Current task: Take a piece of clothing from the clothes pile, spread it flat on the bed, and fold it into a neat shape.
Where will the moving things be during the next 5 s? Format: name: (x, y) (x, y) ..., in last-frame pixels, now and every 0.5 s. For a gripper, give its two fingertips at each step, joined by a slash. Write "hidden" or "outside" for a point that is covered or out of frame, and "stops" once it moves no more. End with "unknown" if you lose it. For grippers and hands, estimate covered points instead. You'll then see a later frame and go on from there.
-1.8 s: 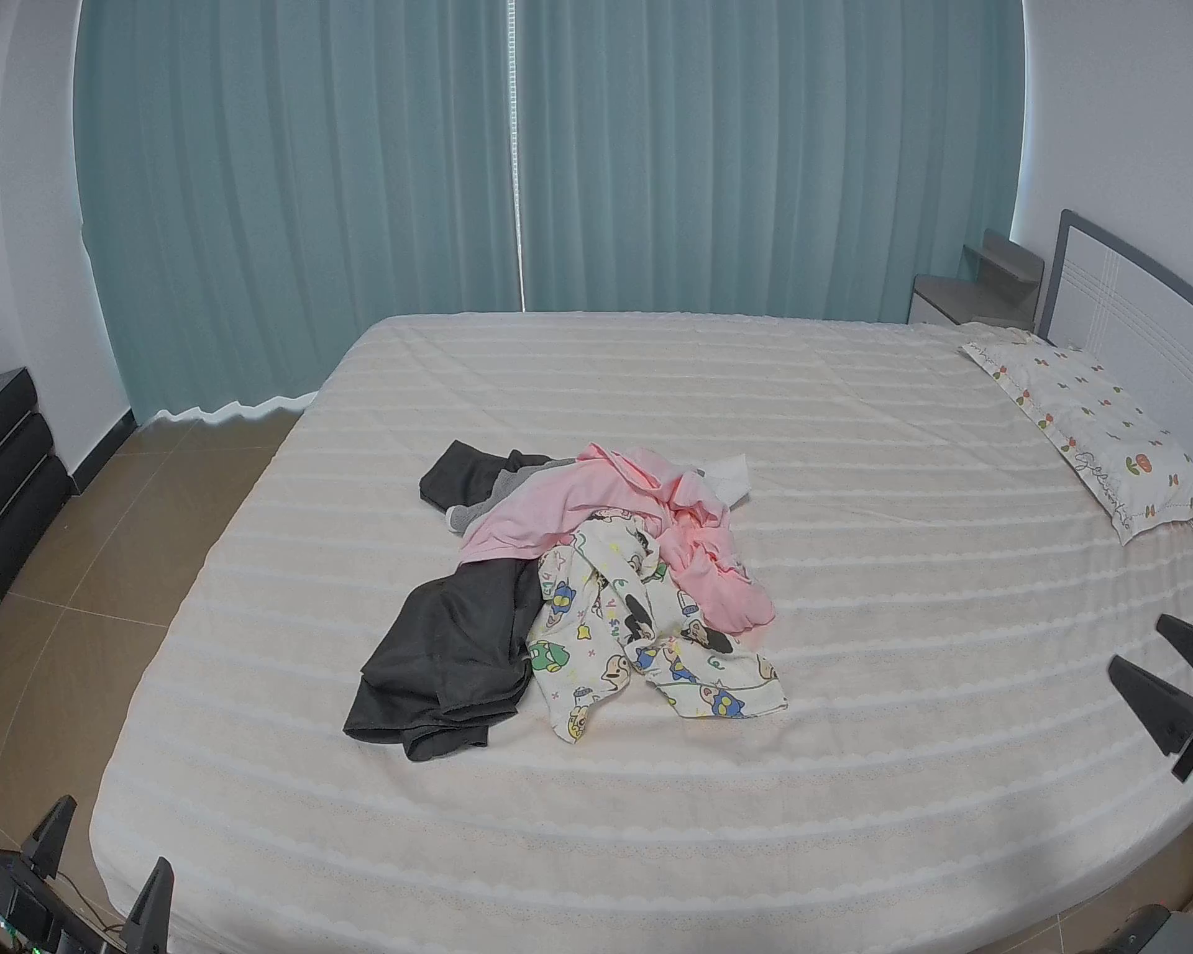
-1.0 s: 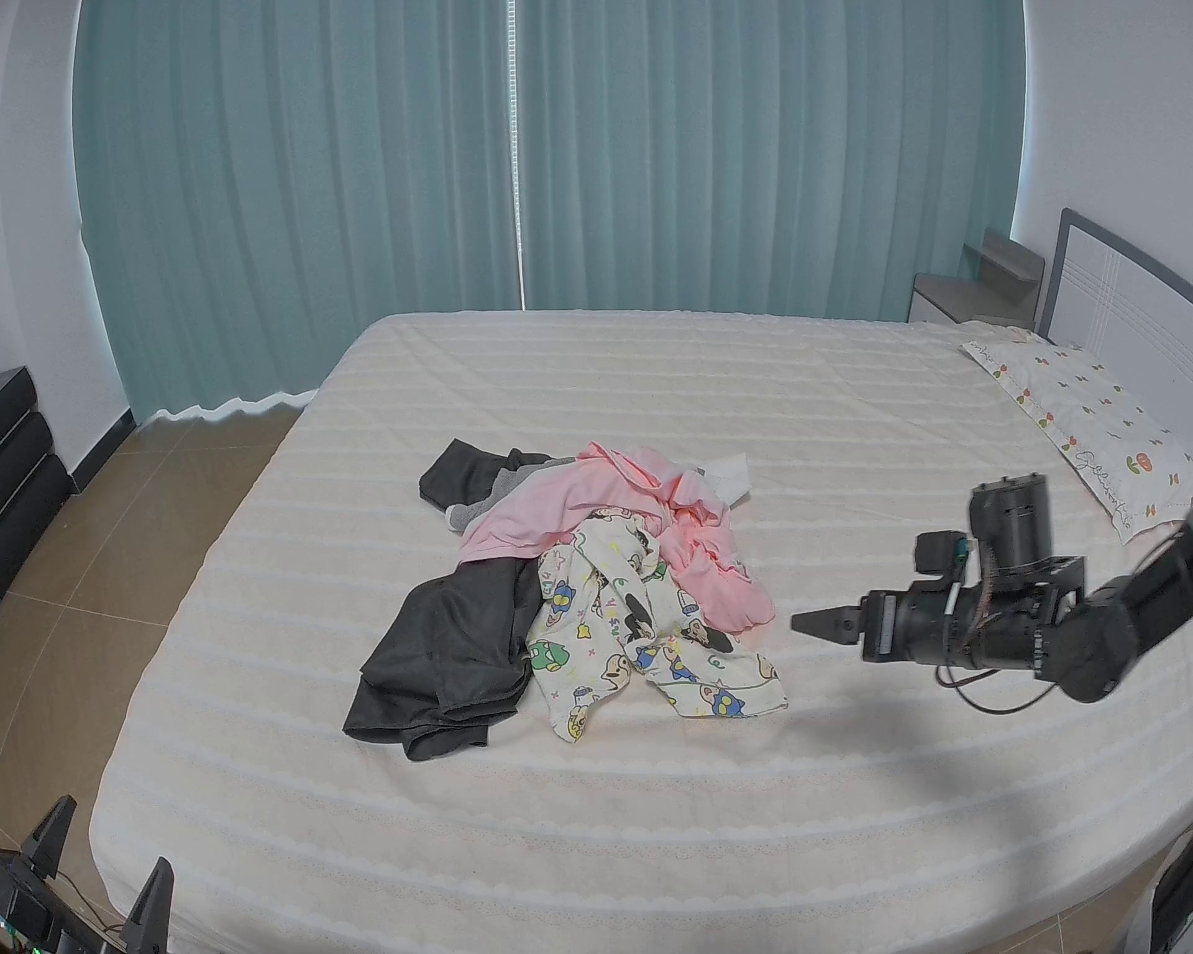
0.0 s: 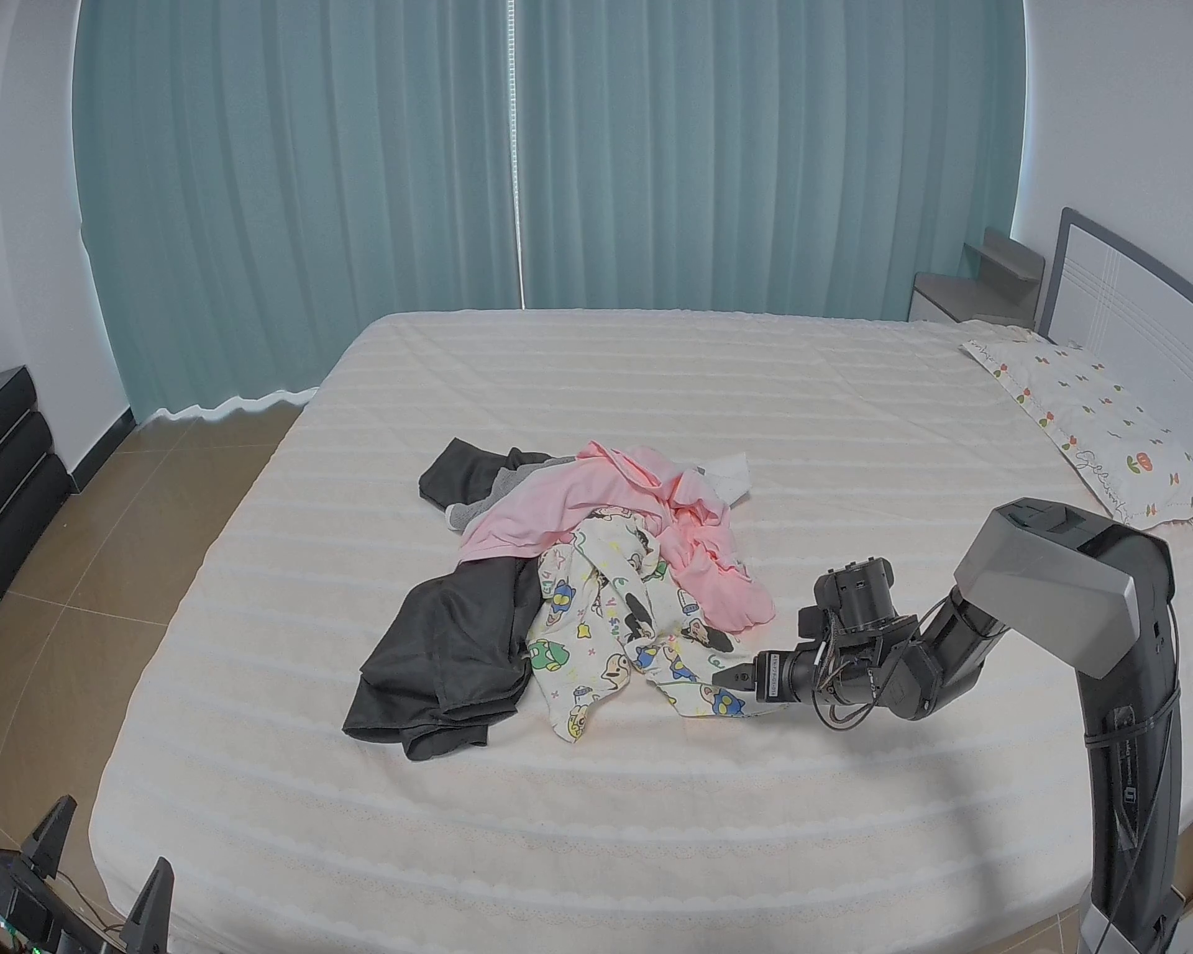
white cartoon-print pajama shirt: (634, 630) (634, 630) (631, 630) (626, 628) (637, 632) (662, 634) (693, 634) (716, 629) (710, 605) (706, 598) (710, 593)
robot's left gripper: (74, 800)/(163, 859) (74, 800)/(163, 859) (74, 800)/(163, 859) (74, 800)/(163, 859) (74, 800)/(163, 859) (71, 796)/(162, 859) (63, 675)/(143, 772) (287, 622)/(371, 711) (480, 666)/(563, 730) (535, 683)/(617, 726) (526, 684)/(602, 717)
robot's right gripper: (717, 678)/(783, 679) (698, 705)/(764, 699) (688, 701)/(742, 692) (721, 709)/(725, 709) (753, 734)/(757, 733) (795, 682)/(798, 681) (818, 591)/(821, 589) (812, 464)/(815, 464) (779, 393)/(783, 394) (760, 382)/(764, 383) (766, 378)/(770, 380)

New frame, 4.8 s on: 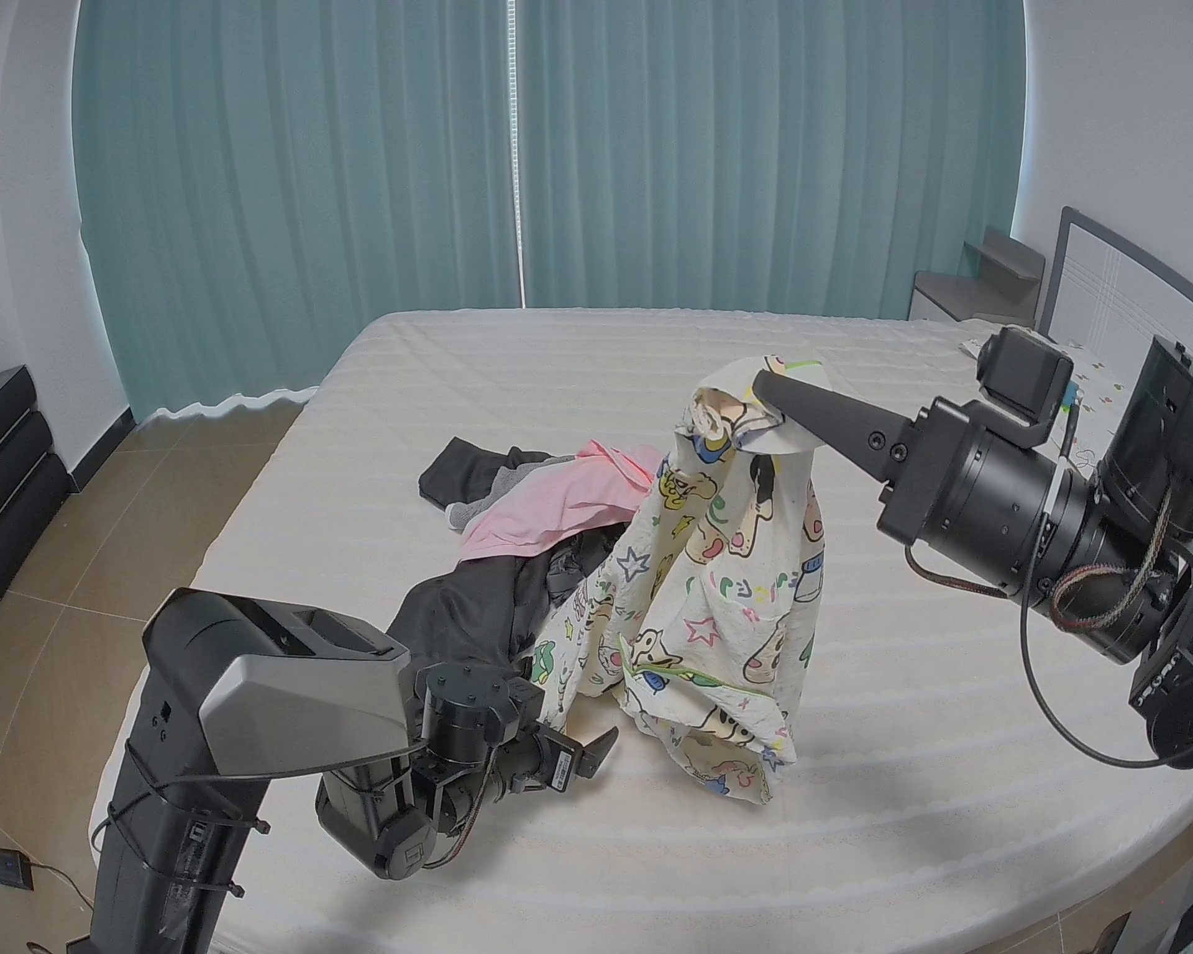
white cartoon-print pajama shirt: (705, 596) (718, 588) (731, 580) (722, 543) (643, 440) (651, 525) (682, 538) stops
robot's left gripper: (527, 690)/(607, 728) (557, 692)/(563, 695) (519, 620)/(522, 621) (409, 421)/(413, 420) (310, 228)/(314, 226) (352, 386)/(355, 384) (380, 408)/(384, 406) (401, 400)/(405, 398) (412, 380)/(416, 377) (416, 376)/(421, 374) (418, 368)/(422, 366)
robot's right gripper: (763, 380)/(767, 381) (791, 395)/(795, 397) (882, 403)/(885, 404) (962, 290)/(965, 293) (998, 199)/(1001, 203) (978, 321)/(981, 324) (986, 321)/(988, 324) (997, 308)/(999, 311) (1000, 302)/(1002, 306) stops

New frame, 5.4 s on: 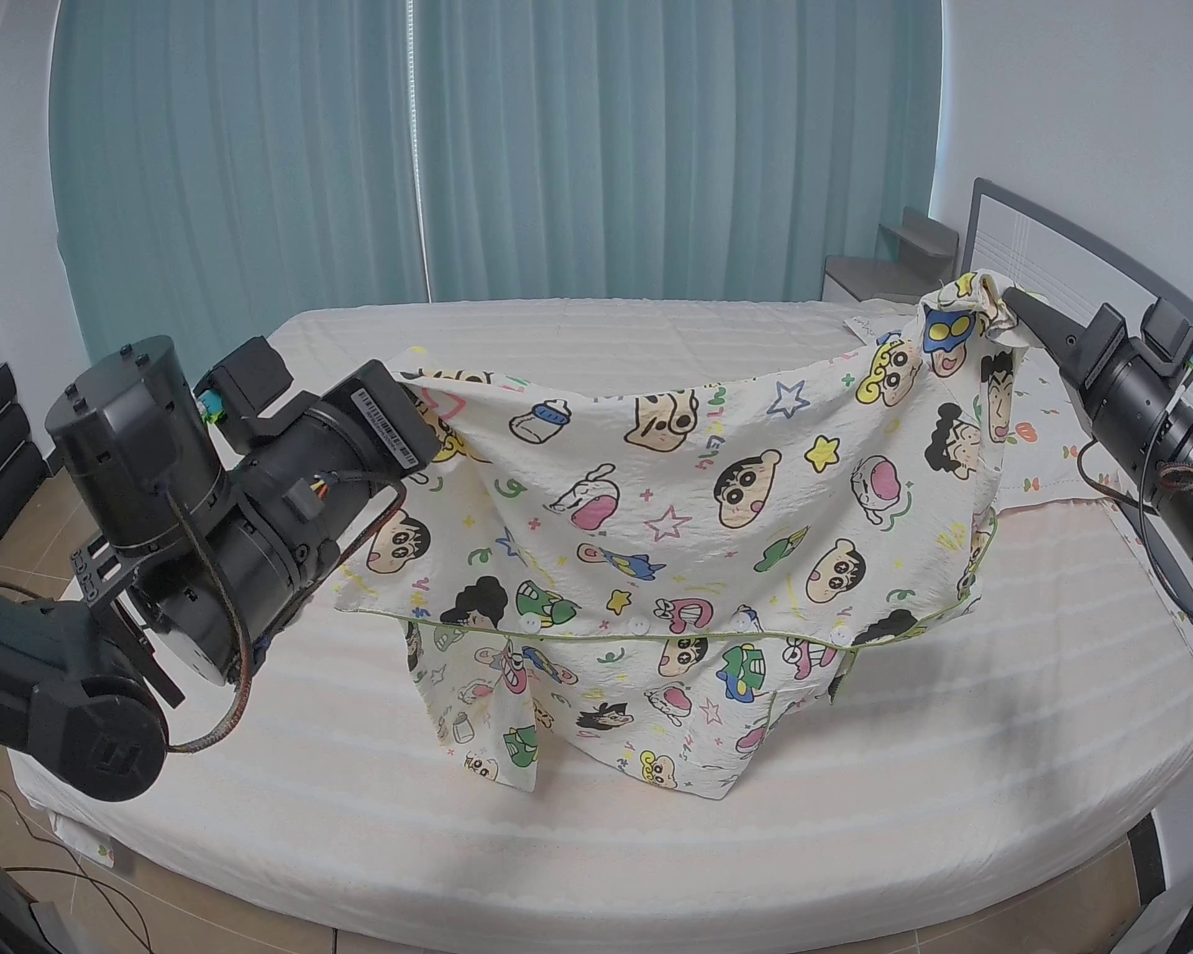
white cartoon-print pajama shirt: (690, 542) (702, 538) (709, 525) (712, 507) (678, 552) (693, 662) (668, 668) (670, 694) (675, 738) (662, 768) (656, 783)
robot's left gripper: (422, 367)/(426, 364) (423, 367)/(427, 365) (409, 375)/(413, 372) (331, 374)/(335, 372) (189, 380)/(192, 378) (227, 531)/(231, 531) (307, 532)/(312, 531) (398, 501)/(402, 500) (476, 537)/(479, 537) (448, 573)/(479, 567) (388, 576)/(457, 555)
robot's right gripper: (1011, 296)/(1013, 300) (1027, 289)/(1029, 293) (1050, 294)/(1052, 298) (1122, 293)/(1122, 297) outside (1160, 372)/(1159, 375) (1069, 435)/(1070, 438) (985, 433)/(988, 436) (914, 493)/(916, 495) (840, 531)/(872, 549) (861, 527)/(900, 570)

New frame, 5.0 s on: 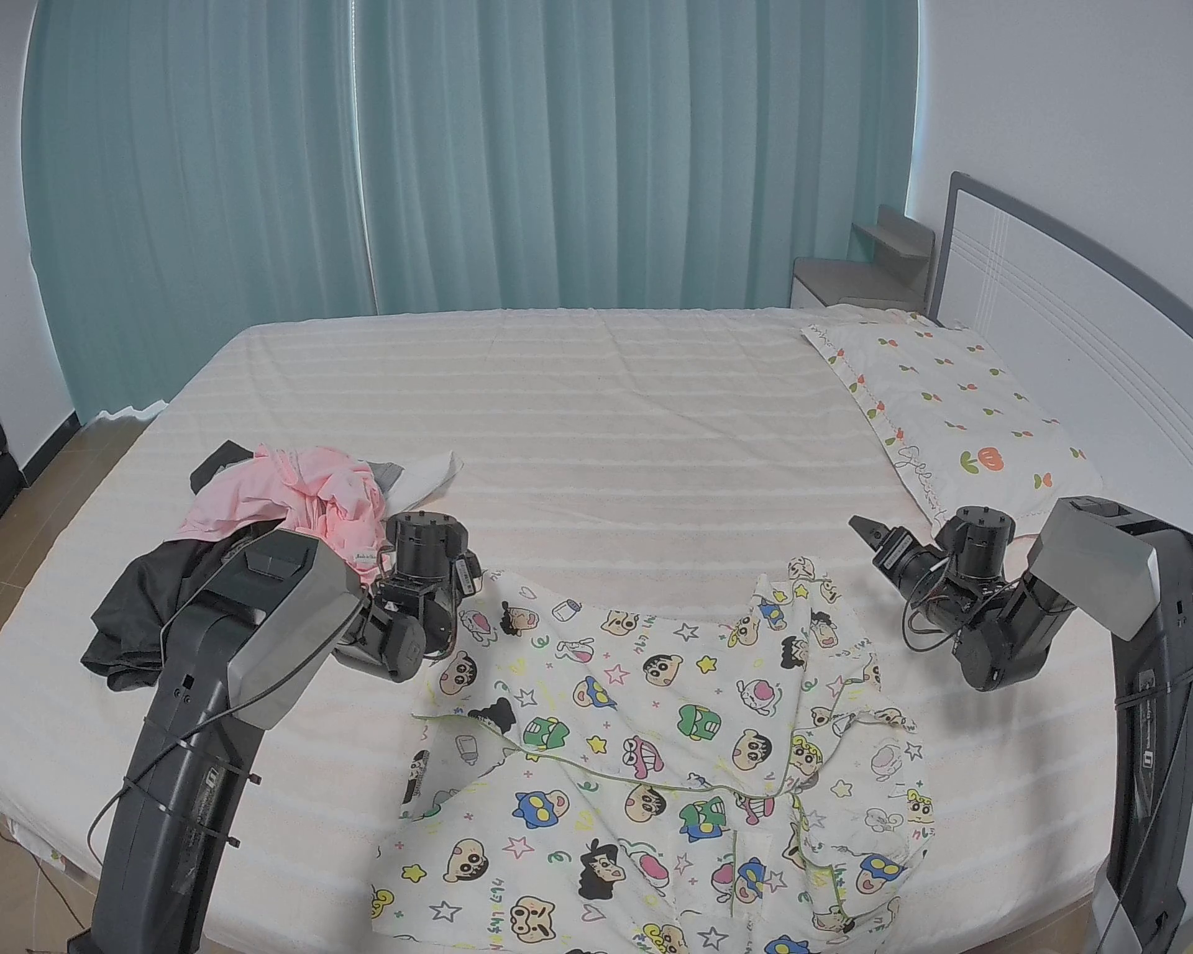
white cartoon-print pajama shirt: (656, 783) (656, 783) (656, 783) (659, 782) (673, 778) (687, 774) (705, 769) (716, 766) (715, 758) (712, 717) (710, 701)
robot's left gripper: (388, 576)/(457, 555) (370, 571)/(436, 532) (381, 637)/(434, 572) (397, 660)/(449, 594) (398, 663)/(450, 597) (399, 669)/(452, 604) (412, 690)/(470, 629) (417, 708)/(478, 649) (426, 721)/(488, 666) stops
robot's right gripper: (861, 527)/(900, 570) (901, 632)/(943, 663) (905, 742)/(952, 739) (881, 777)/(929, 767) (913, 767)/(915, 767) (969, 718)/(971, 718) (996, 684)/(998, 684) (982, 666)/(1025, 673) (969, 701)/(1017, 709) (926, 797)/(974, 787) (880, 820)/(936, 798)

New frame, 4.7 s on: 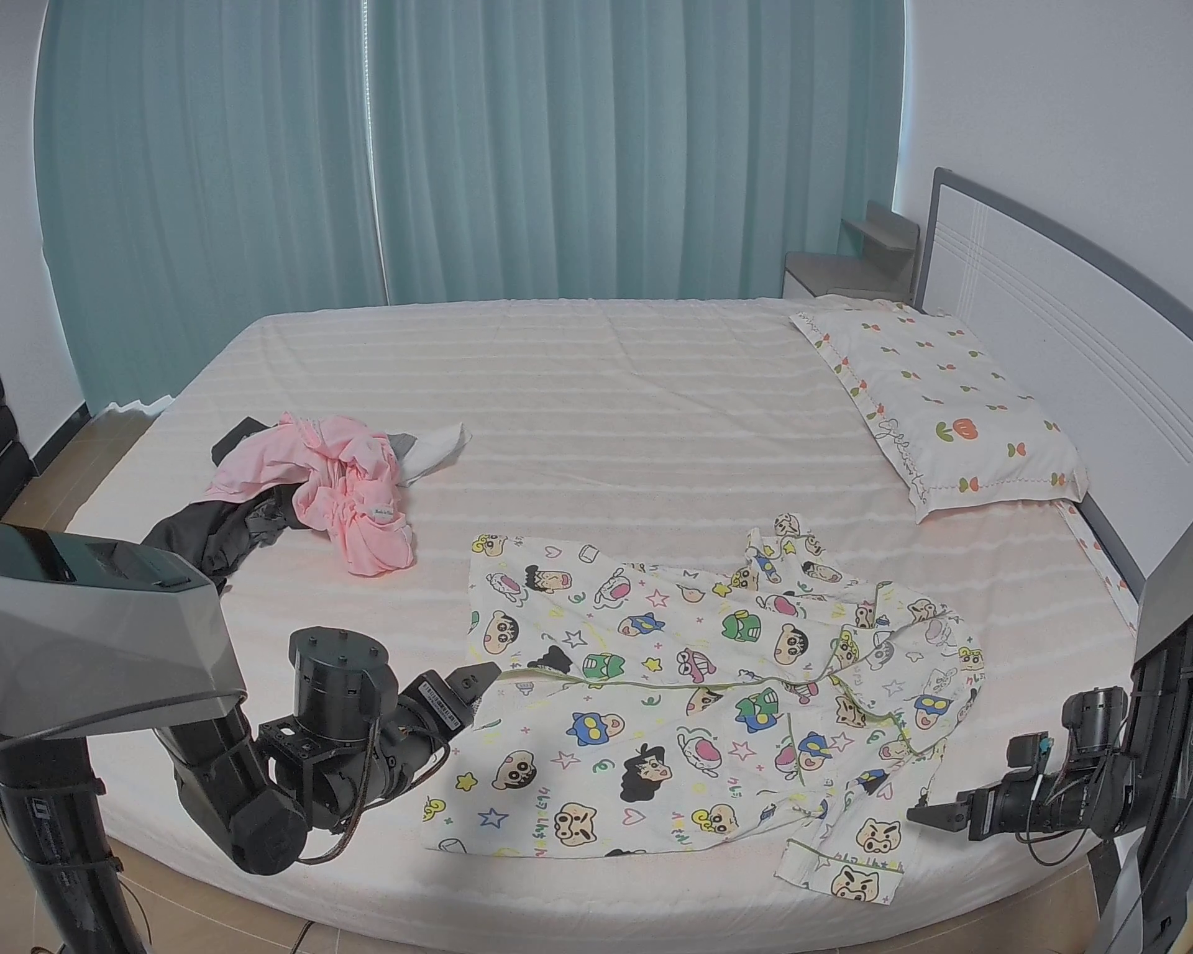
white cartoon-print pajama shirt: (710, 701) (710, 701) (710, 701) (710, 701) (710, 701) (709, 687) (706, 666) stops
robot's left gripper: (429, 724)/(492, 669) (430, 723)/(492, 669) (429, 725)/(492, 671) (433, 757)/(502, 713) (432, 765)/(501, 724) (435, 762)/(505, 720) (432, 755)/(501, 711) (426, 743)/(493, 698) (416, 733)/(481, 685) (416, 730)/(481, 683) (419, 740)/(485, 694)
robot's right gripper: (904, 817)/(953, 800) (870, 836)/(928, 814) (892, 836)/(902, 833) (928, 846)/(930, 845) (909, 865)/(945, 848) (886, 884)/(939, 853) (855, 848)/(918, 822) (824, 855)/(893, 833) (828, 856)/(898, 836) (866, 849)/(869, 848) (902, 857)/(905, 856)

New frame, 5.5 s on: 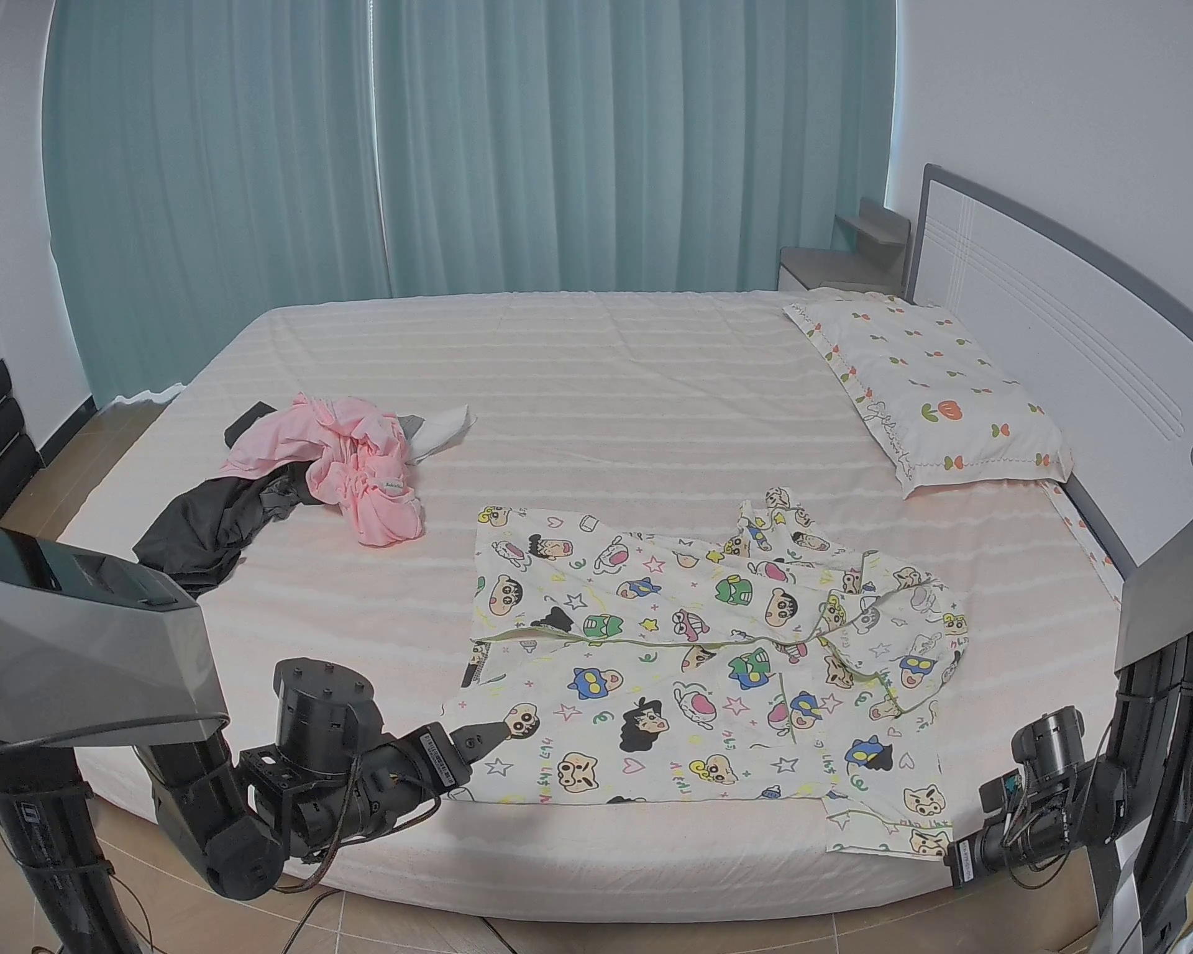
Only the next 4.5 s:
white cartoon-print pajama shirt: (712, 669) (718, 673) (718, 674) (717, 677) (714, 695) (714, 708) stops
robot's left gripper: (429, 766)/(503, 731) (429, 770)/(503, 735) (420, 747)/(489, 705) (418, 693)/(479, 635) (433, 714)/(503, 674) (427, 750)/(504, 727) (449, 747)/(526, 725) (516, 754)/(600, 739) (455, 749)/(532, 722) (422, 757)/(496, 728)
robot's right gripper: (952, 866)/(955, 865) (974, 874)/(977, 873) (945, 890)/(1008, 854) (916, 869)/(981, 837) (914, 867)/(980, 836) (914, 867)/(980, 836) (914, 870)/(979, 839) stops

